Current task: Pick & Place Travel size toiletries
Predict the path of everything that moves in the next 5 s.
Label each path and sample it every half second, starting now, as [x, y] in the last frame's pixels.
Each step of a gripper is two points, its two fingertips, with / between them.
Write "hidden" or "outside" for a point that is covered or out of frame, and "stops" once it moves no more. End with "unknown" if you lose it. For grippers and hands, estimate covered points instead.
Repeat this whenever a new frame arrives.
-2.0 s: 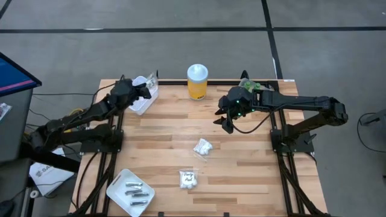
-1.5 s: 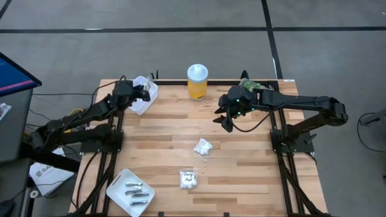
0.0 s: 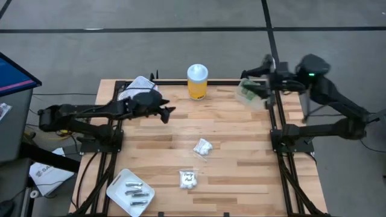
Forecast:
robot's left gripper: [170, 101]/[175, 107] [185, 114]/[189, 120] [196, 122]/[200, 130] [197, 125]/[201, 132] [197, 128]/[201, 135] [197, 127]/[201, 134] [198, 128]/[203, 135] [200, 130]/[204, 137] [198, 133]/[202, 140] [197, 142]/[202, 151] [196, 146]/[199, 150]
robot's right gripper: [240, 85]/[240, 74] [250, 97]/[249, 87] [250, 110]/[246, 103] [246, 116]/[242, 110] [239, 120]/[238, 115] [240, 124]/[237, 118] [263, 118]/[261, 116] [251, 119]/[251, 119] [243, 126]/[243, 126] stops

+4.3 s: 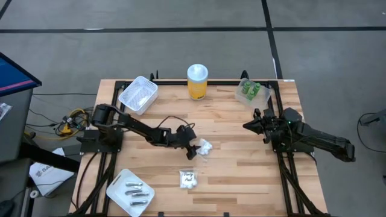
clear bag of white toiletries: [203, 148] [204, 147] [204, 147] [200, 140] [176, 111] [151, 83] [140, 94] [135, 101] stops
robot's left gripper: [197, 138]/[201, 146] [196, 144]/[200, 151] [198, 149]/[198, 150] [201, 140]/[201, 140] [180, 102]/[181, 102] [148, 84]/[148, 84] [135, 87]/[135, 87] [132, 97]/[133, 97] [134, 99]/[144, 101] [163, 123]/[168, 129] [179, 156]/[179, 166]

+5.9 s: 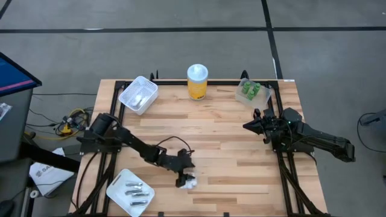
labeled bag of white toiletries: [188, 179] [189, 177] [190, 175] [184, 156] [168, 111] [150, 89] [143, 91] stops
robot's left gripper: [195, 168]/[195, 178] [194, 170]/[194, 175] [193, 175]/[193, 175] [198, 155]/[198, 155] [173, 104]/[173, 104] [148, 78]/[148, 78] [140, 83]/[140, 83] [137, 83]/[144, 84] [145, 86]/[152, 87] [157, 100]/[159, 103] [154, 102]/[154, 102]

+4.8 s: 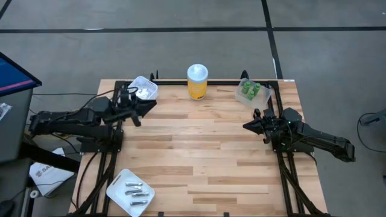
robot's left gripper: [156, 100]/[156, 102] [153, 100]/[153, 100] [136, 97]/[136, 97] [140, 105]/[140, 105] [141, 108]/[141, 108] [144, 111]/[144, 111] [150, 114]/[150, 114] stops

